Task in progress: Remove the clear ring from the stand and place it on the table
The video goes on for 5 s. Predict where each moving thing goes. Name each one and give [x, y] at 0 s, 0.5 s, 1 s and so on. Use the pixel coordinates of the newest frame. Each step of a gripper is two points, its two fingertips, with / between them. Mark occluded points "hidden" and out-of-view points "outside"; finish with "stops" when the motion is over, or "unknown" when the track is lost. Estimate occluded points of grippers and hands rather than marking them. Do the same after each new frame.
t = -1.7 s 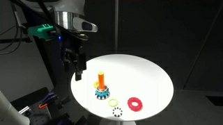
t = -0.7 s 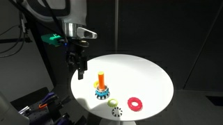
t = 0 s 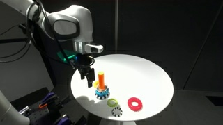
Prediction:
gripper: [89, 87]/[83, 80] [96, 87]/[91, 79] [101, 86]/[95, 77] [101, 86]/[95, 78] [100, 89]/[95, 81] [100, 92]/[95, 83] [99, 91]/[94, 83] [100, 91]/[95, 84] [101, 92]/[96, 84] [101, 92]/[96, 84] [103, 92]/[98, 85]

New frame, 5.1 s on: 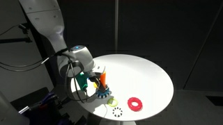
clear ring: [103, 87] [104, 87] [105, 82] [106, 77] [107, 73] [108, 68] [110, 62] [113, 66] [116, 76] [117, 86] [118, 94]
gripper: [104, 92]/[99, 85] [105, 92]/[101, 85] [106, 89]/[102, 82] [106, 83]/[102, 76] [106, 80]/[102, 72] [108, 76]/[104, 69] [109, 68]/[105, 61] [111, 72]/[109, 64] [114, 84]/[112, 75] [115, 93]/[113, 84] [117, 100]/[115, 90]

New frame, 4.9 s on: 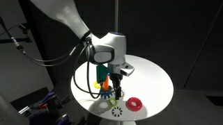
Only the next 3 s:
clear ring: [118, 93] [118, 98] [117, 102] [111, 107] stops
gripper: [117, 99]/[114, 89] [118, 105]/[115, 95] [118, 107]/[116, 97] [118, 107]/[115, 97] [116, 106]/[112, 95] [116, 100]/[112, 91] [112, 92]/[108, 84]

